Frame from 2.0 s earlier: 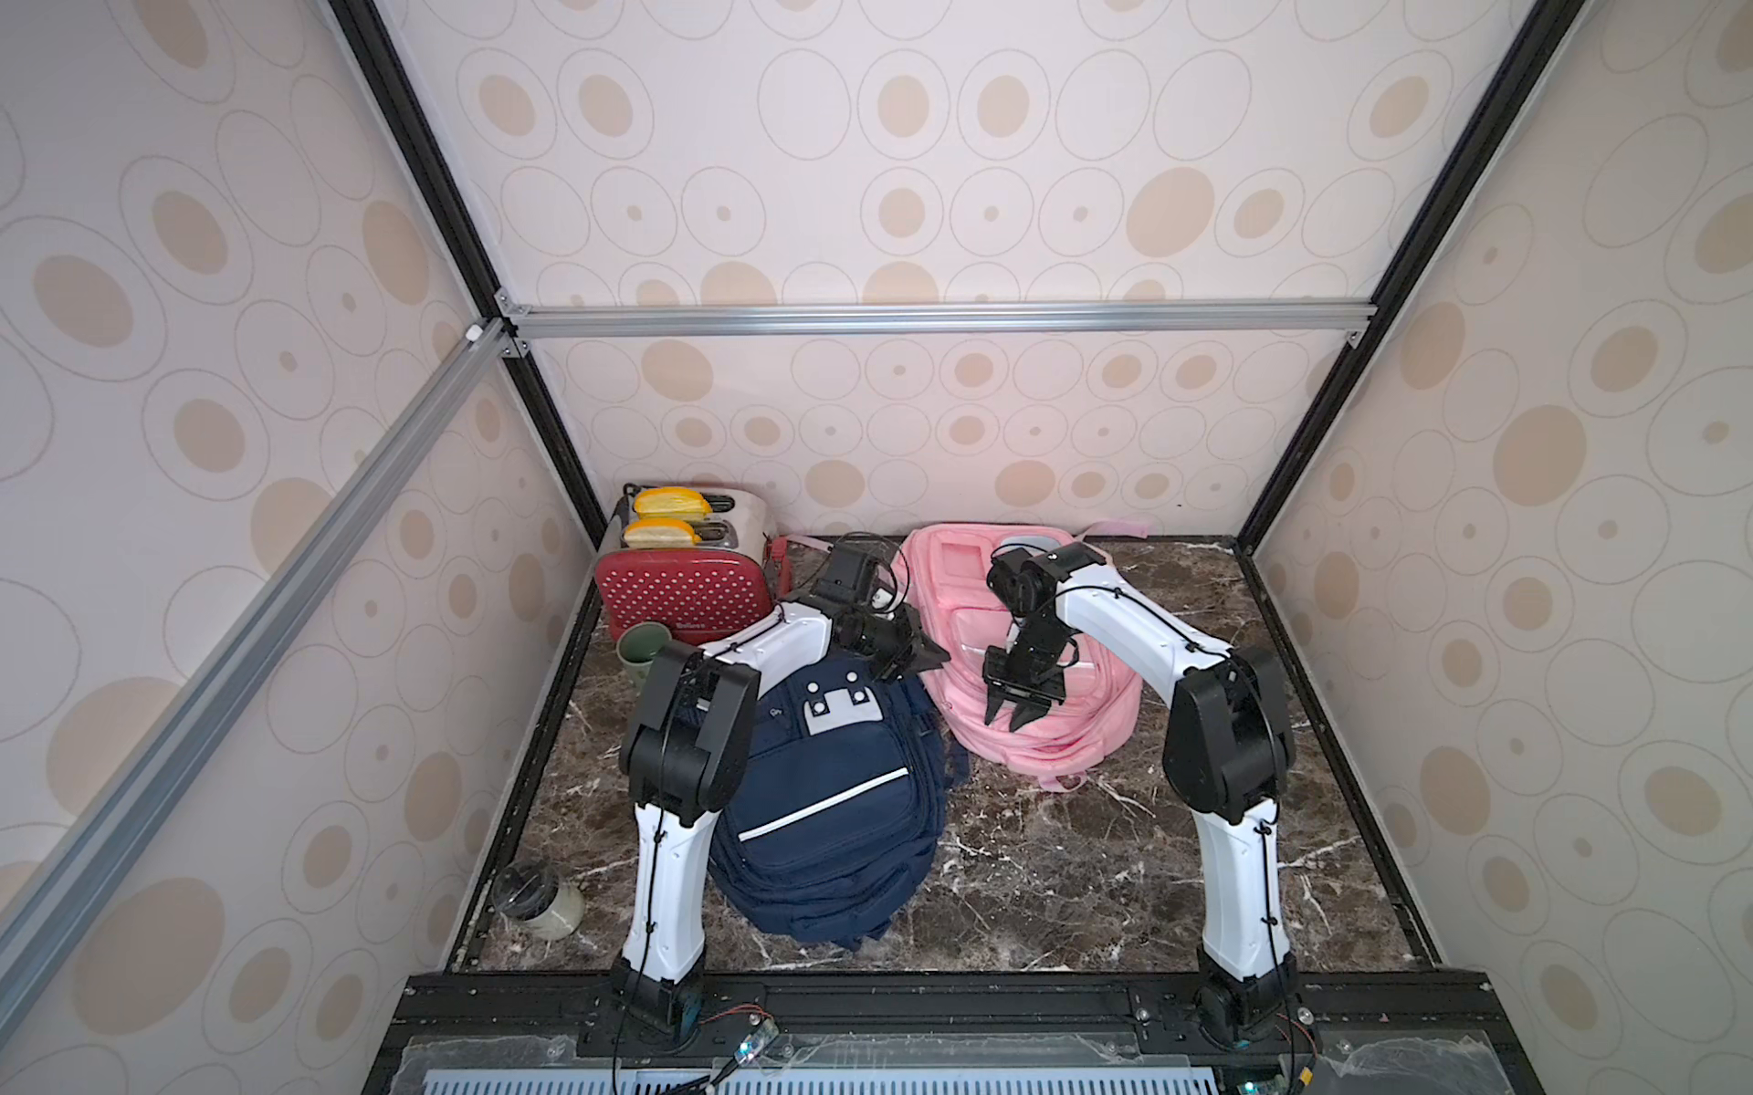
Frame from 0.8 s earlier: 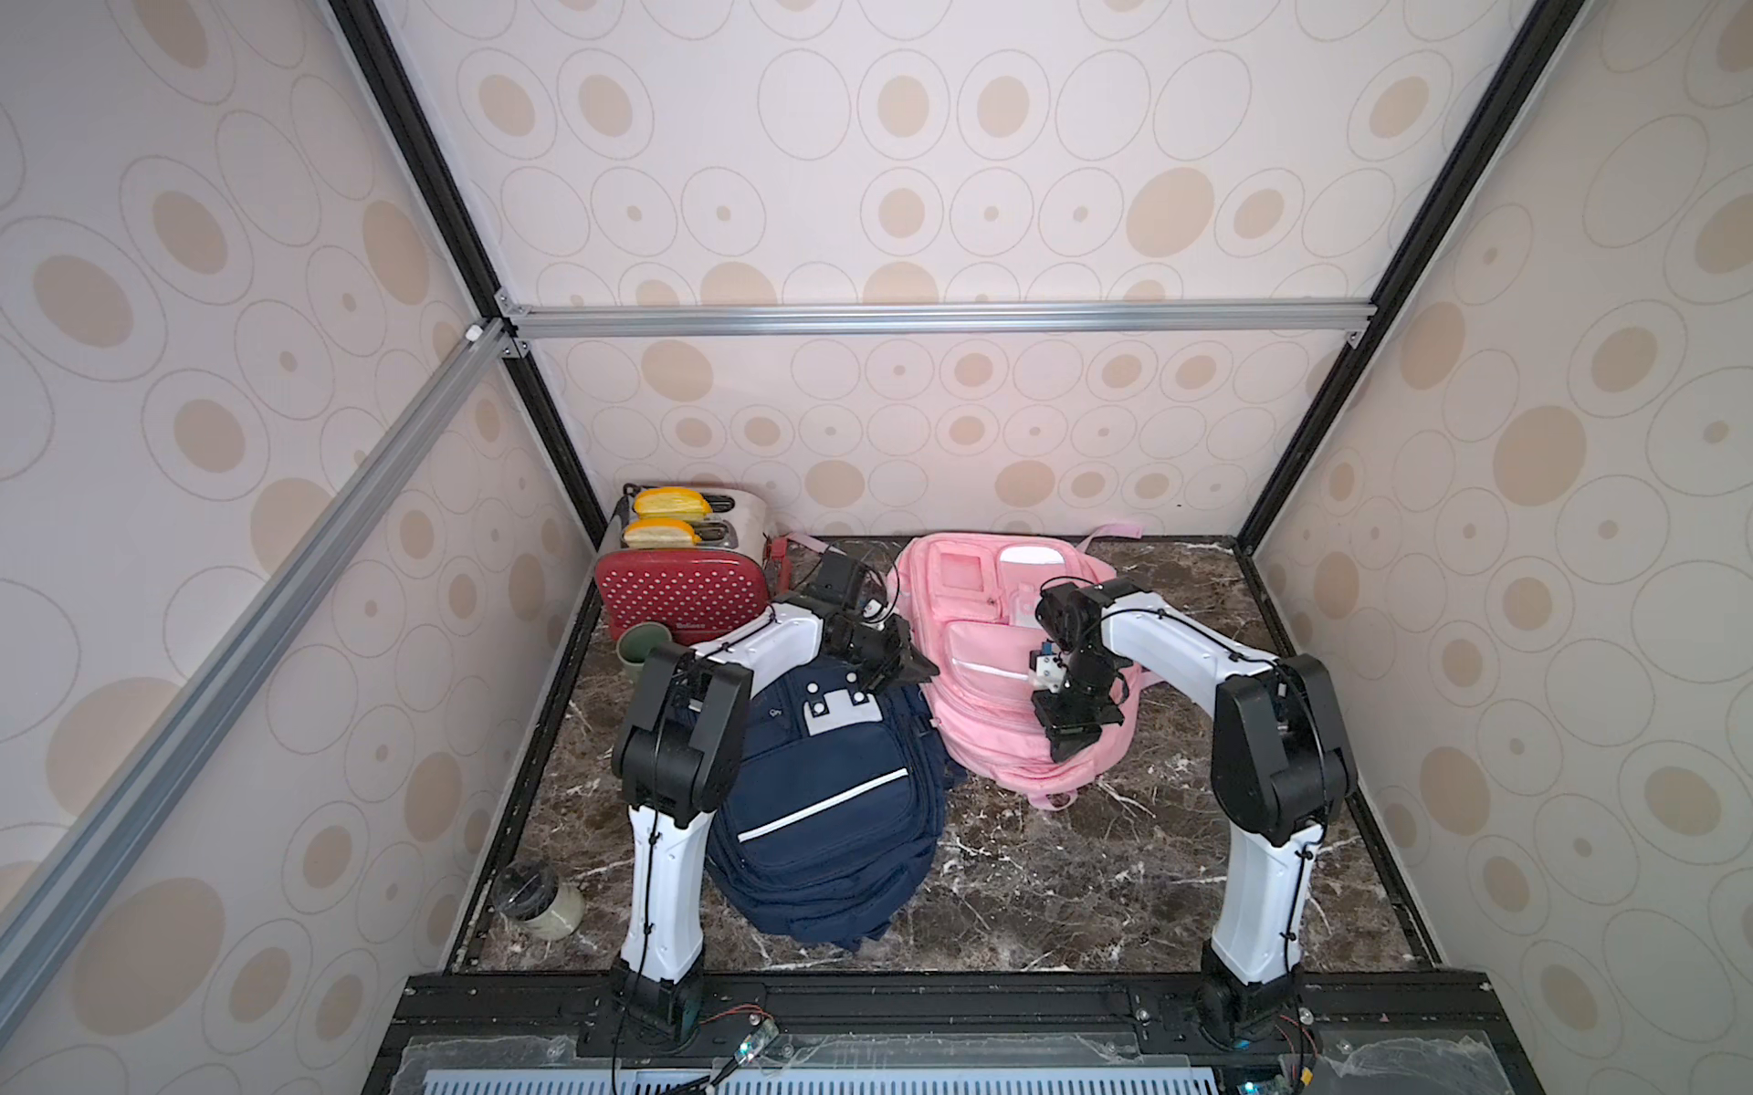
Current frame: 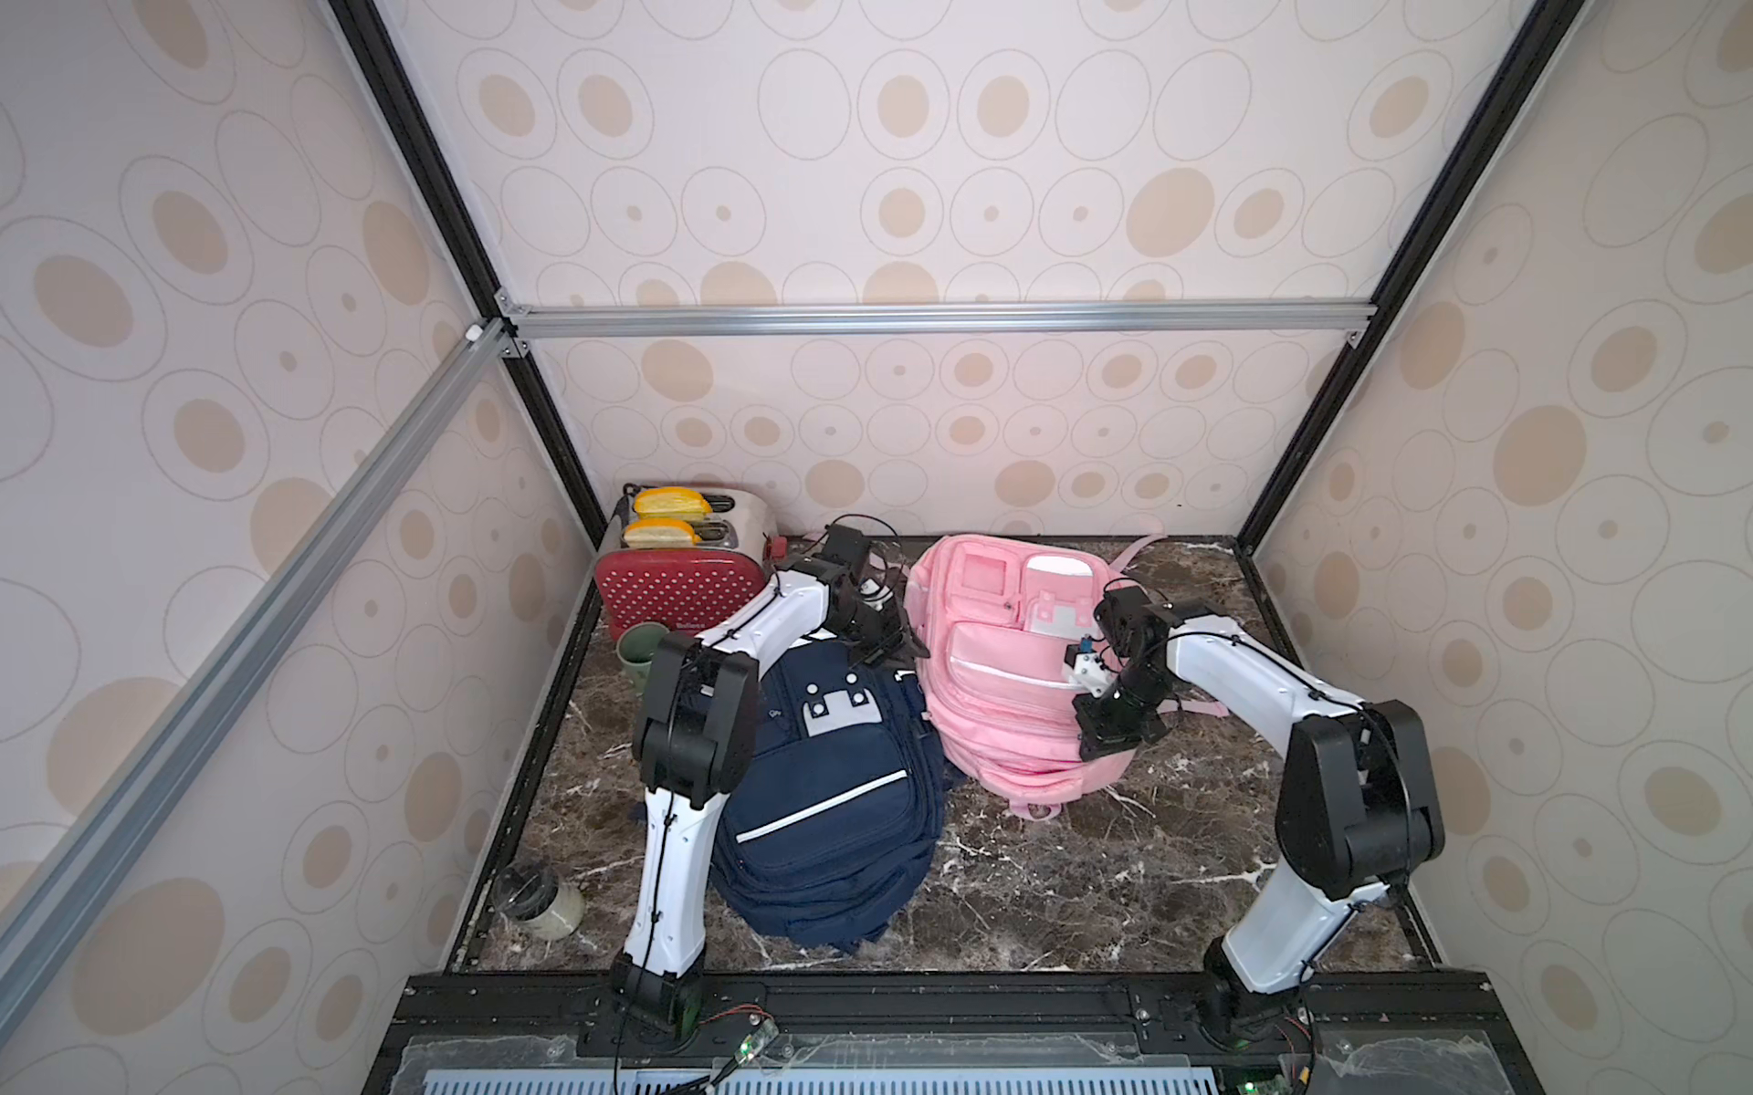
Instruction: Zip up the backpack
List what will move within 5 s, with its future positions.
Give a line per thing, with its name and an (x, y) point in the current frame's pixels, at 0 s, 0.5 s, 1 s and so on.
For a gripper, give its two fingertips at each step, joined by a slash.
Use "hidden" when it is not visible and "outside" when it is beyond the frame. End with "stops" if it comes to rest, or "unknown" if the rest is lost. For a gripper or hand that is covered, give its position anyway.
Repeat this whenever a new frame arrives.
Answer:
pink backpack: (1019, 665) (1022, 668) (1024, 668) (1027, 668) (1049, 670) (1062, 673) (1058, 673) (1058, 674) (1061, 677) (1068, 681) (1096, 691)
robot's left gripper: (913, 664)/(925, 653) (985, 673)/(1004, 651) (1004, 704)/(1021, 682) (1014, 729)/(1031, 710) (1029, 721)/(1029, 721) (1001, 737)/(1024, 719) (1009, 725)/(1036, 702) (1025, 732)/(1031, 727) (1023, 734)/(1036, 722) (1001, 744)/(1036, 699) (1030, 715)/(1030, 713)
robot's right gripper: (1083, 756)/(1085, 756) (1072, 734)/(1072, 734) (1072, 730)/(1072, 730) (1070, 729)/(1072, 729) (1087, 745)/(1088, 744) (1126, 745)/(1128, 745) (1099, 748)/(1100, 748) (1090, 745)/(1091, 745) (1089, 746)/(1090, 745) (1073, 751)/(1074, 751) (1076, 765)/(1077, 764)

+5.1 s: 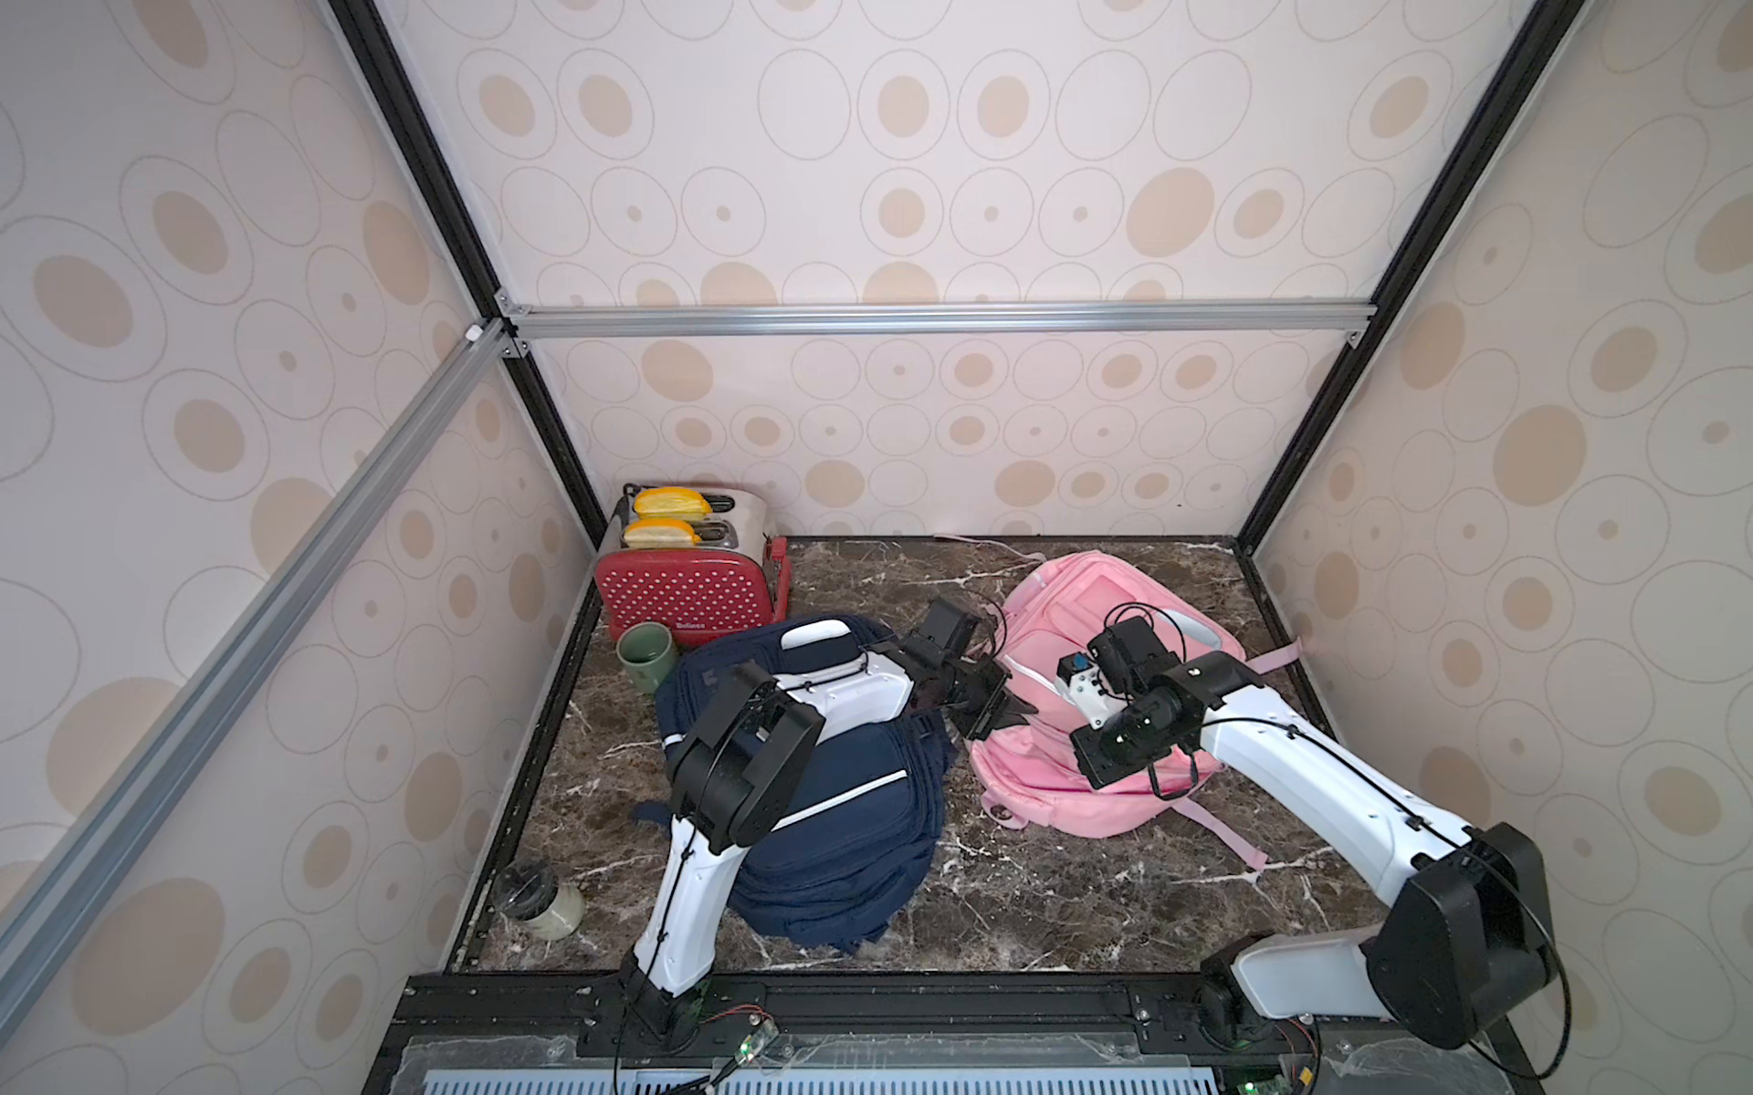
pink backpack: (1101, 693) (1074, 684) (1046, 676) (1053, 671) (1059, 666) (1057, 665) (1068, 665) (1074, 662) (1079, 652) (1084, 642) (1089, 635)
robot's left gripper: (1030, 716)/(1032, 714) (985, 695)/(987, 691) (976, 683)/(978, 680) (976, 707)/(998, 667) (887, 630)/(926, 603) (917, 637)/(949, 615) (941, 612)/(970, 599) (976, 609)/(976, 609) (960, 634)/(960, 634) (981, 650)/(981, 650) (927, 606)/(958, 593)
robot's right gripper: (1082, 766)/(1083, 766) (1111, 761)/(1112, 761) (1146, 726)/(1147, 725) (1177, 696)/(1196, 695) (1114, 686)/(1146, 705) (1089, 727)/(1117, 750) (1107, 736)/(1133, 752) (1114, 733)/(1139, 744) (1135, 701)/(1161, 712) (1154, 653)/(1182, 665) (1111, 652)/(1147, 667)

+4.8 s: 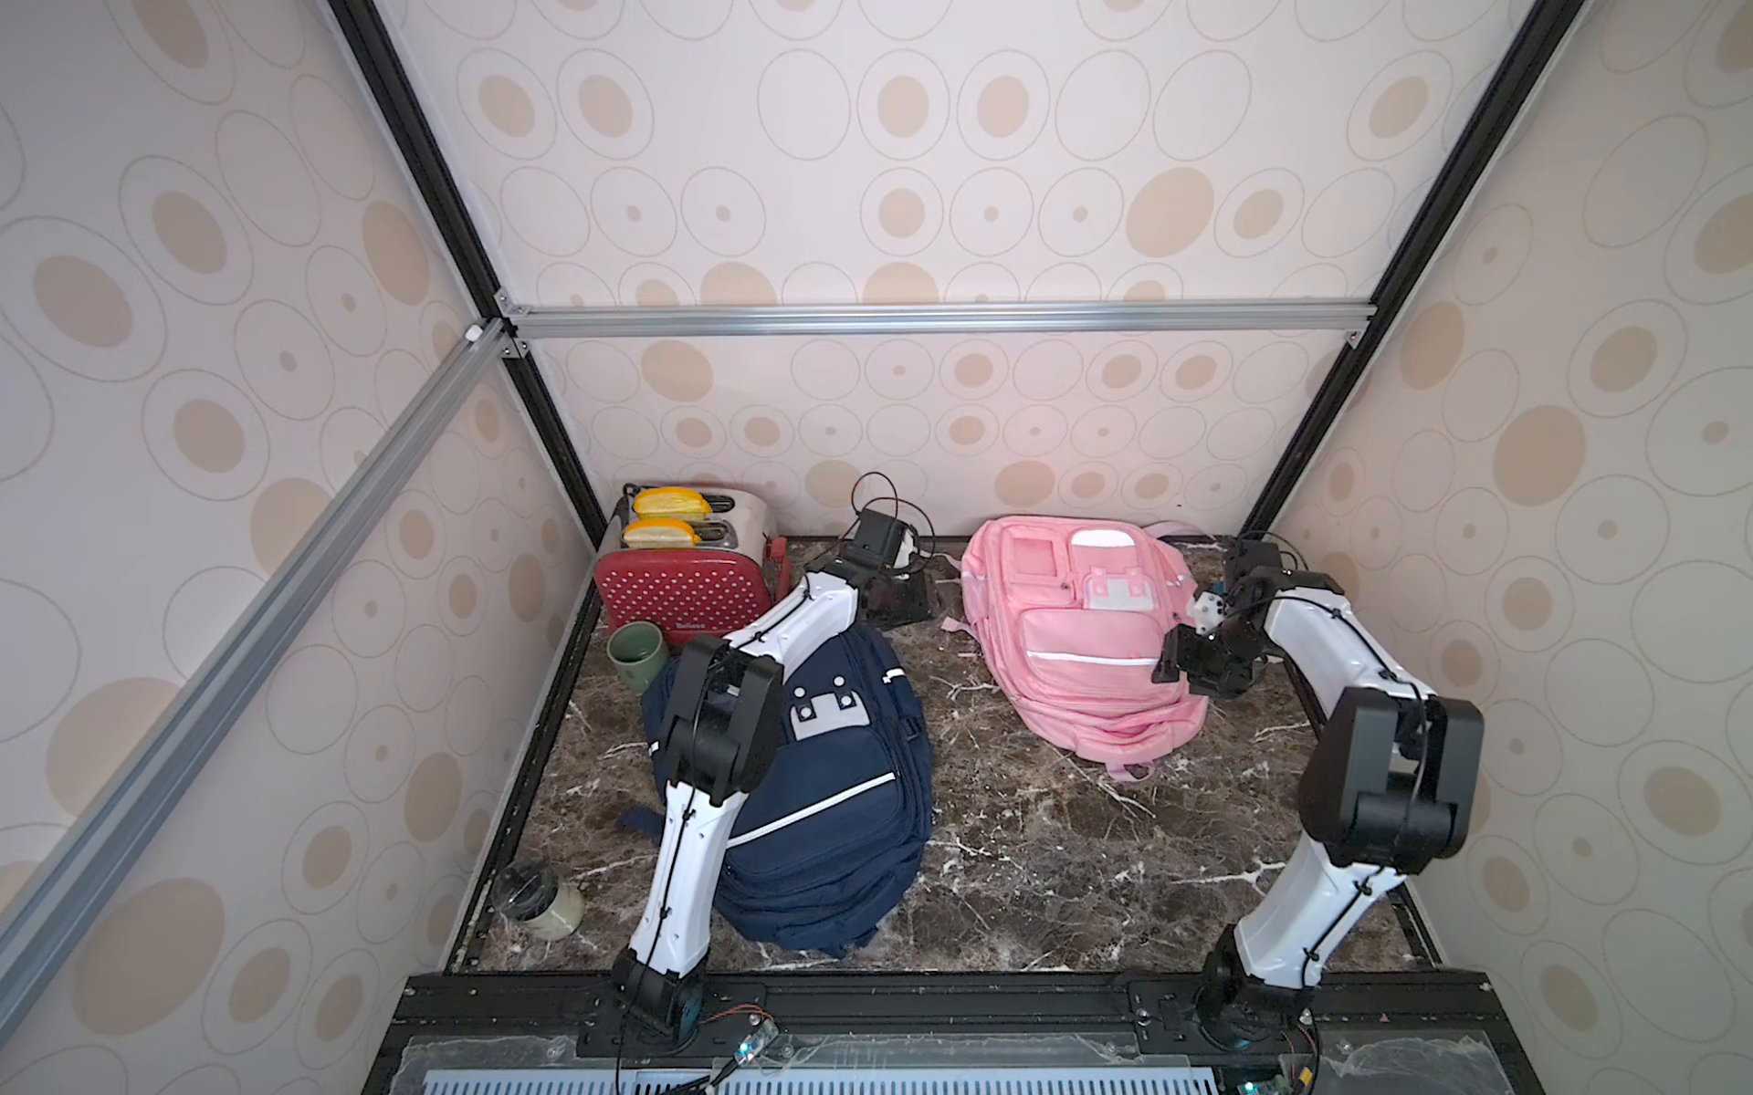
robot's left gripper: (921, 616)/(947, 605) (949, 610)/(979, 597) (975, 609)/(975, 609) (972, 644)/(972, 644) (993, 667)/(993, 667) (1004, 663)/(1004, 663) (1003, 670)/(1003, 670) (1006, 670)/(1006, 670) (1008, 668)/(1008, 668) (994, 663)/(994, 663) (965, 656)/(965, 656)
robot's right gripper: (1151, 674)/(1185, 689) (1060, 670)/(1091, 687) (1055, 692)/(1085, 709) (1114, 688)/(1144, 707) (1069, 721)/(1108, 738) (1036, 766)/(1082, 775) (1019, 735)/(1064, 742) (1026, 717)/(1067, 723) (1050, 698)/(1057, 699) (1044, 719)/(1046, 719) (1078, 786)/(1080, 786)

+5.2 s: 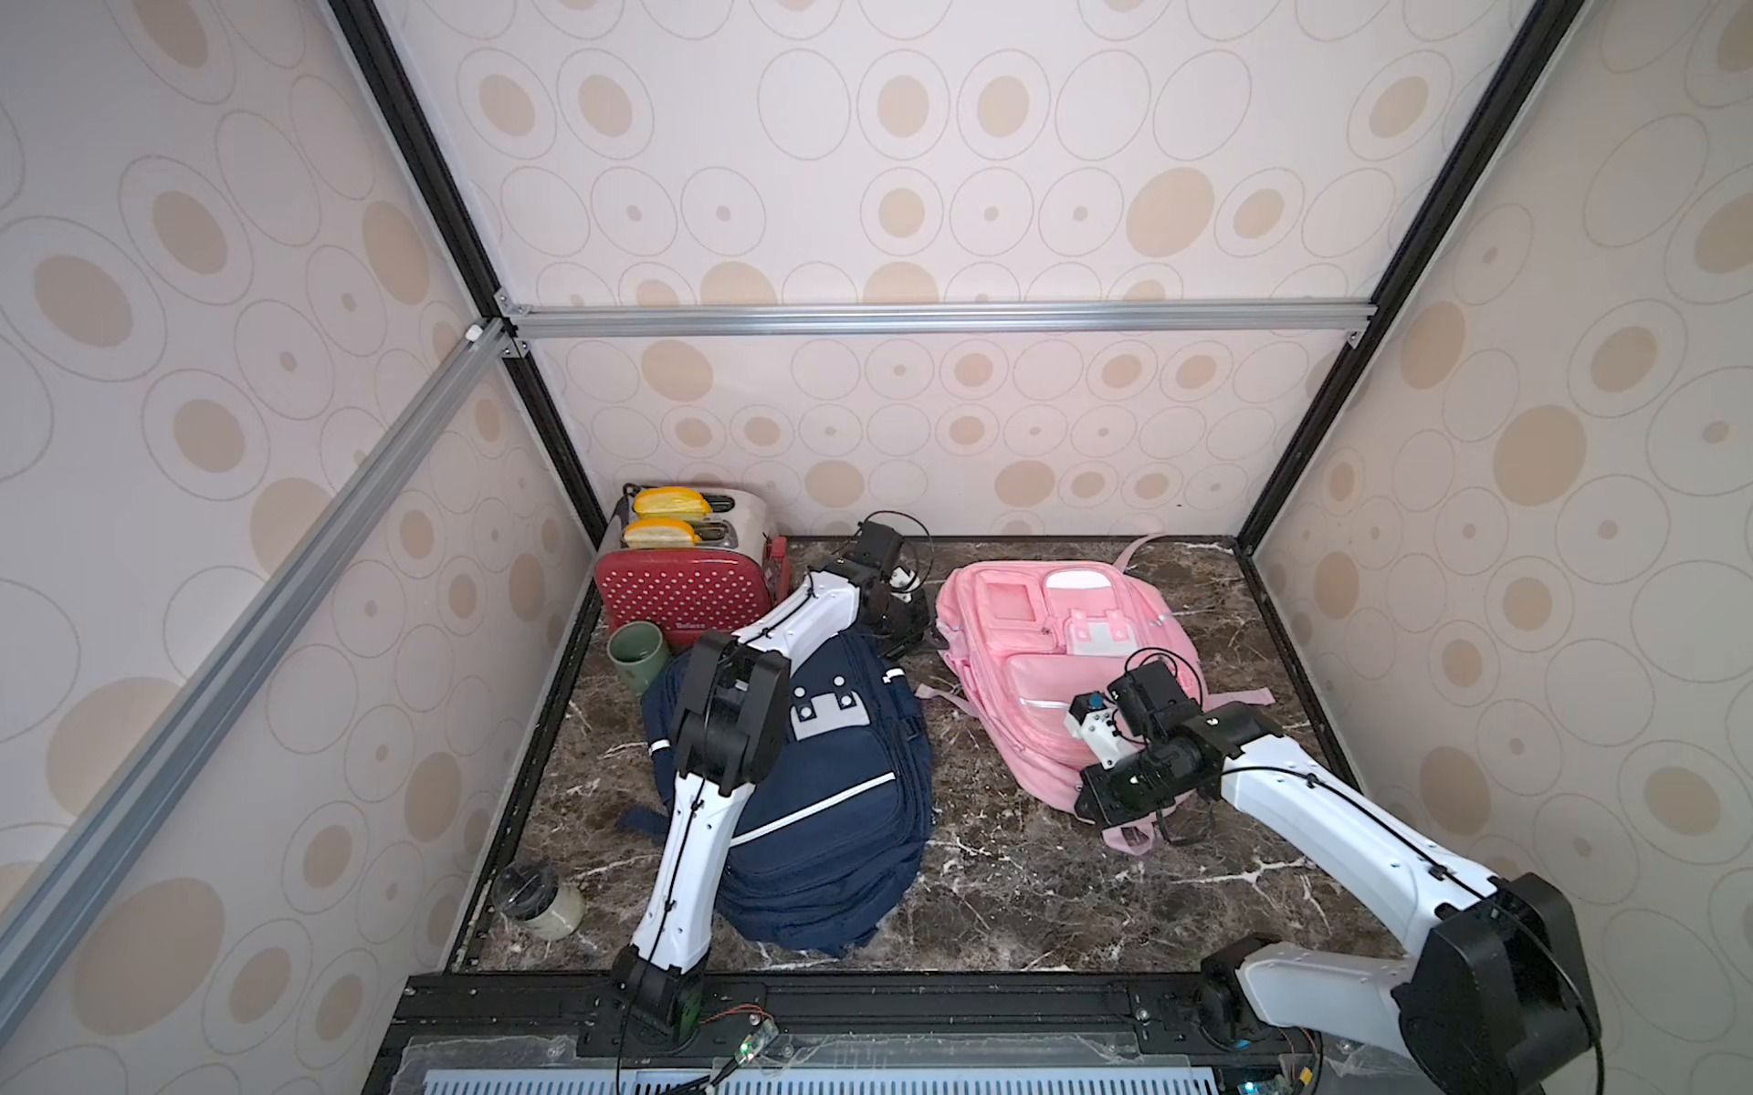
pink backpack: (1071, 679) (1055, 676) (1055, 668) (1052, 665) (1052, 665) (1034, 655) (1007, 641) stops
robot's left gripper: (941, 645)/(941, 645) (895, 650)/(916, 632) (948, 718)/(972, 689) (980, 743)/(998, 719) (995, 735)/(996, 734) (946, 705)/(946, 704) (932, 681)/(932, 680) (896, 655)/(901, 648) (913, 661)/(929, 638) (963, 715)/(983, 689) (982, 705)/(984, 702)
robot's right gripper: (1079, 810)/(1081, 810) (1044, 790)/(1046, 790) (1026, 762)/(1028, 762) (1020, 762)/(1022, 762) (1038, 776)/(1040, 775) (1085, 759)/(1086, 758) (1106, 716)/(1108, 715) (1064, 716)/(1066, 716) (1039, 732)/(1041, 732) (1021, 722)/(1022, 722) (1029, 708)/(1030, 707)

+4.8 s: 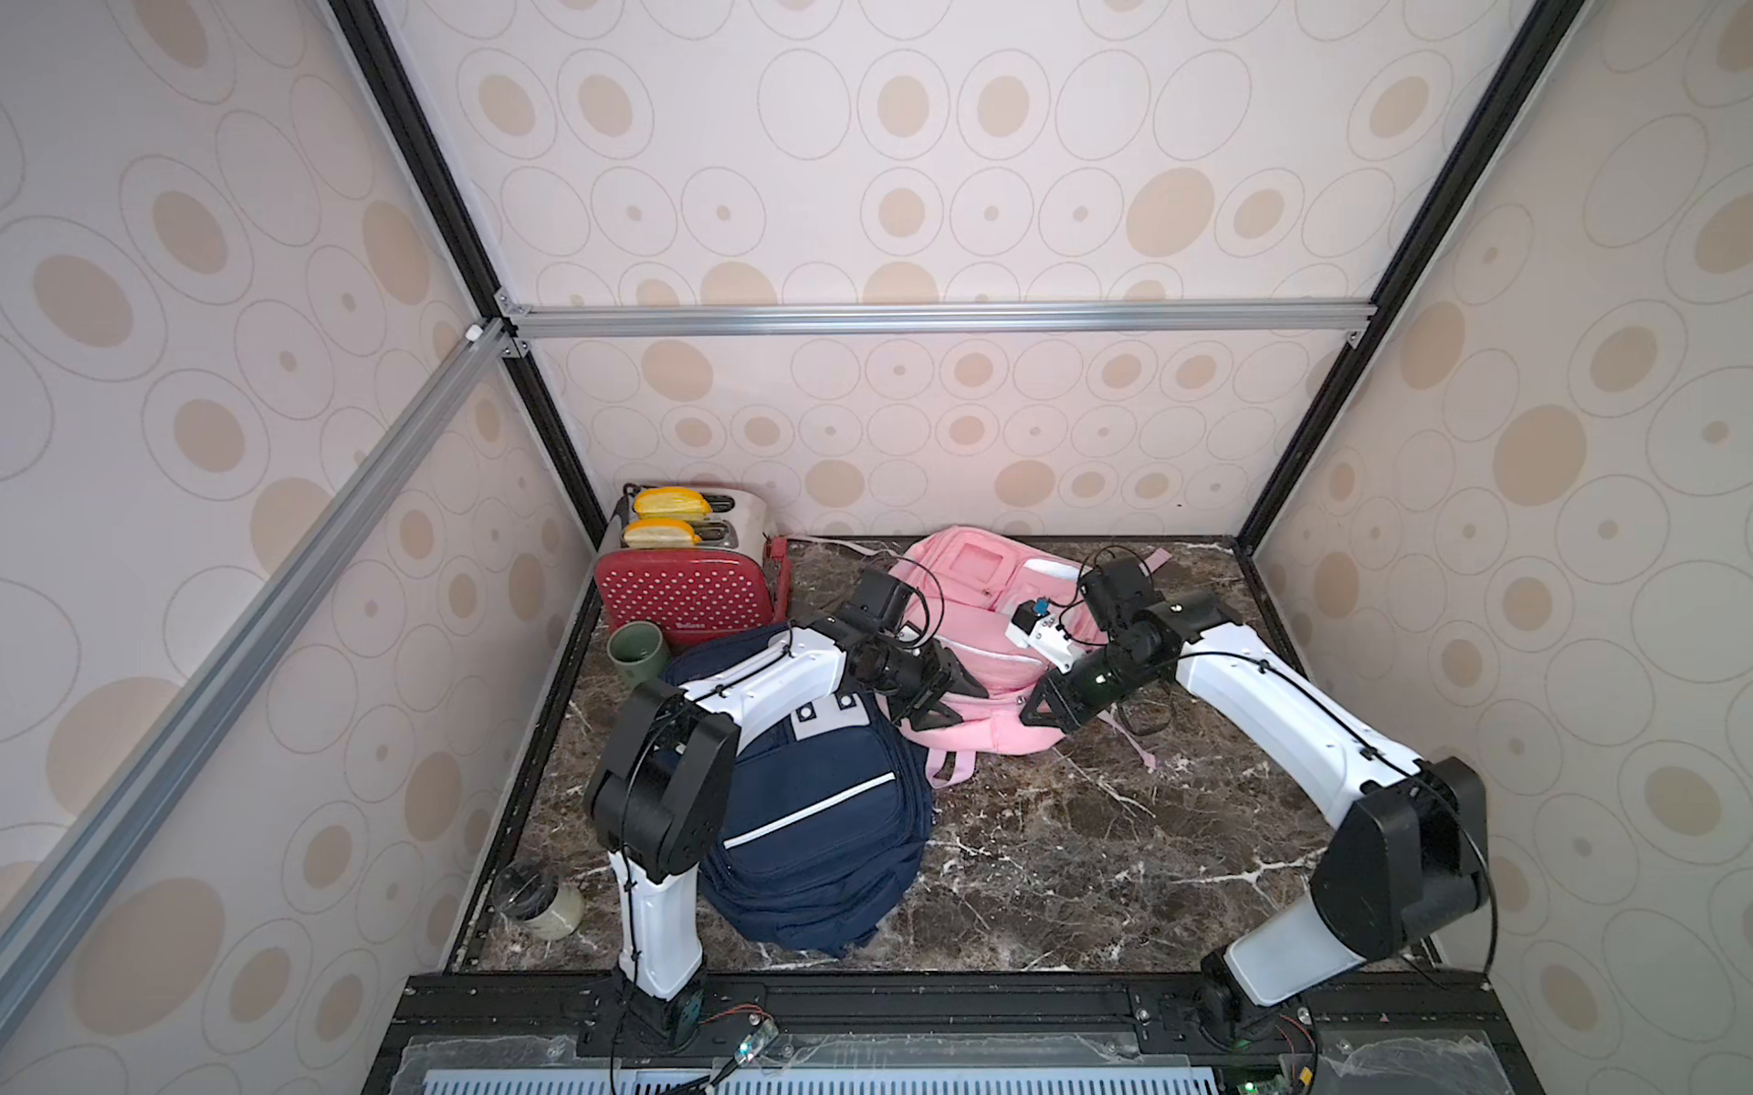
robot's left gripper: (965, 722)/(986, 695) (990, 700)/(990, 699) (955, 699)/(956, 699) (943, 708)/(943, 707) (933, 677)/(933, 676) (870, 674)/(871, 673) (886, 674)/(887, 674) (892, 680)/(892, 679) (894, 679)/(894, 679) (895, 676)/(896, 676) (905, 672)/(906, 671)
robot's right gripper: (1022, 718)/(1023, 717) (1041, 701)/(1042, 700) (1019, 739)/(1020, 739) (1019, 751)/(1020, 751) (1017, 706)/(1019, 705) (1023, 751)/(1049, 751) (1011, 719)/(1037, 694) (965, 701)/(981, 671) (950, 721)/(960, 696) (954, 713)/(954, 713) (977, 695)/(977, 694)

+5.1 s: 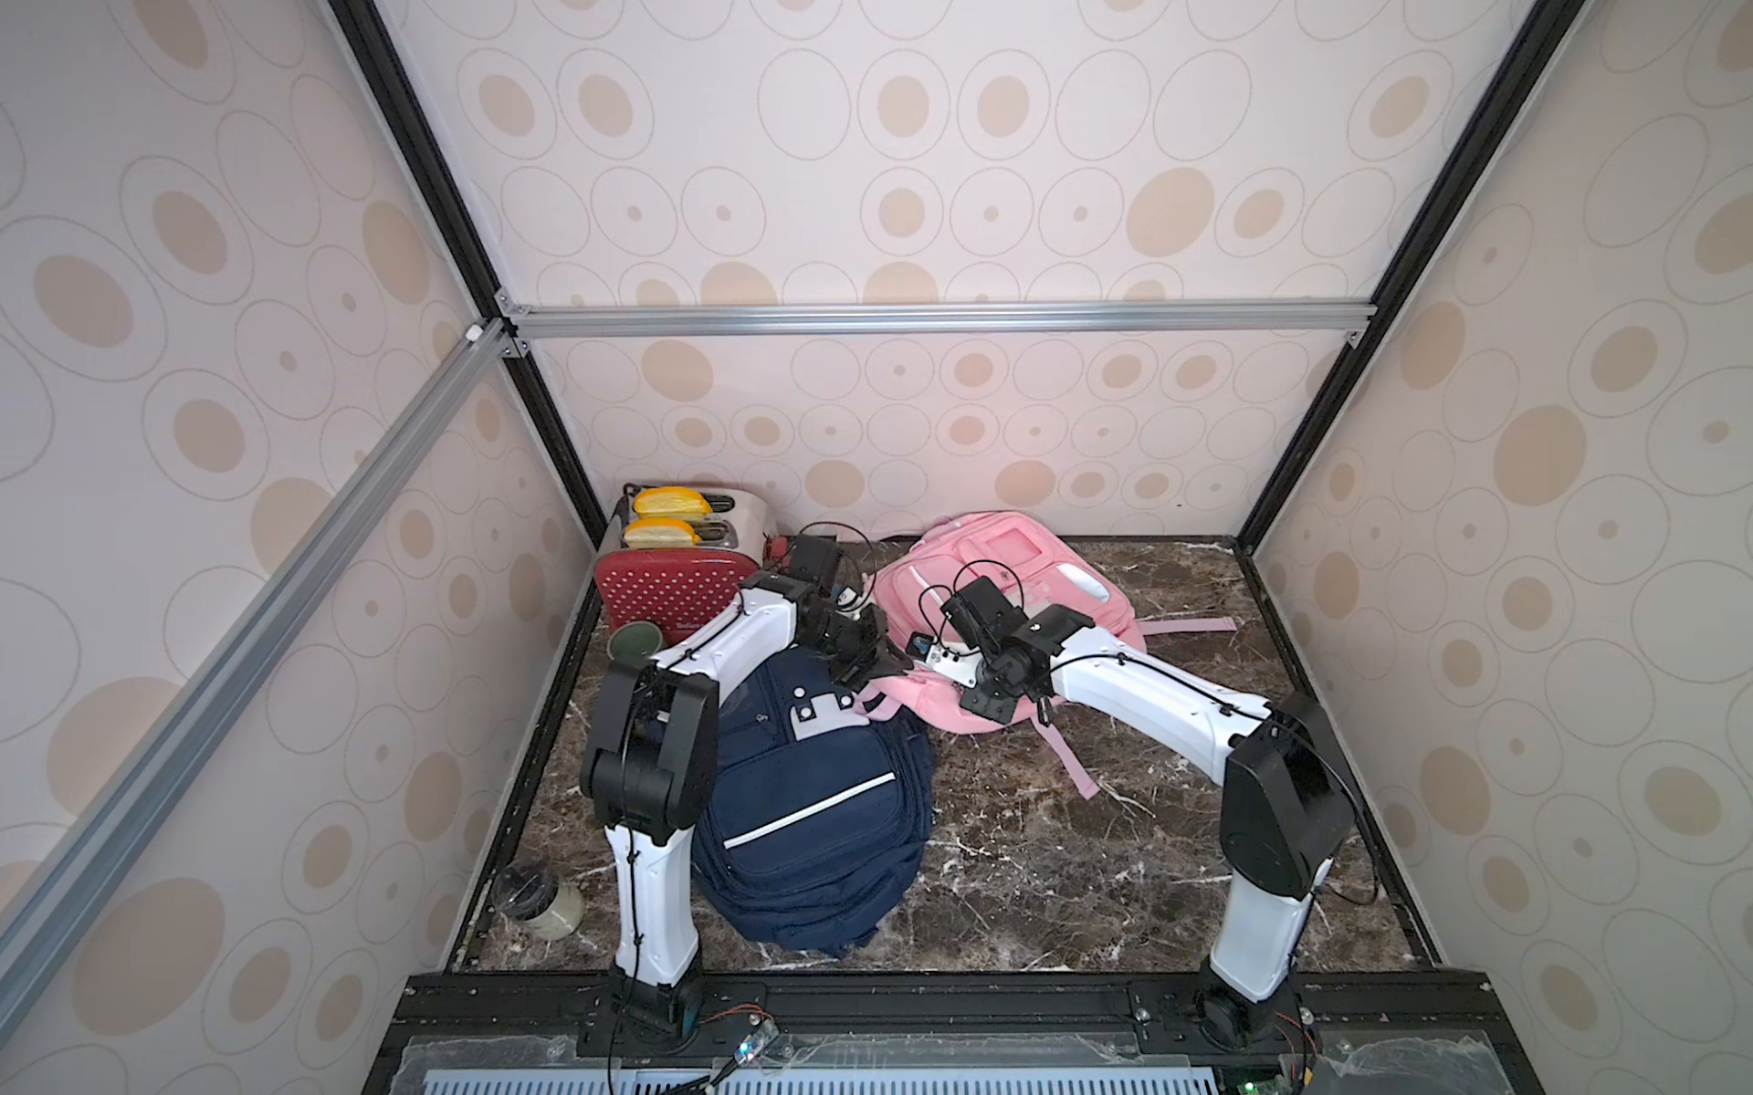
robot's left gripper: (909, 668)/(909, 667) (922, 651)/(922, 650) (930, 653)/(930, 652) (934, 652)/(934, 651) (935, 657)/(935, 656) (936, 658)/(936, 657) (936, 657)/(936, 656) (936, 660)/(936, 659) (939, 672)/(939, 671) (940, 677)/(940, 676) (960, 668)/(960, 667)
robot's right gripper: (982, 686)/(983, 685) (993, 653)/(993, 652) (991, 665)/(1025, 636) (998, 690)/(1028, 667) (1001, 702)/(1021, 689) (991, 691)/(1008, 677) (982, 672)/(994, 664) (984, 682)/(986, 680) (1000, 706)/(1003, 705) (1089, 717)/(1093, 715) (1128, 673)/(1131, 670)

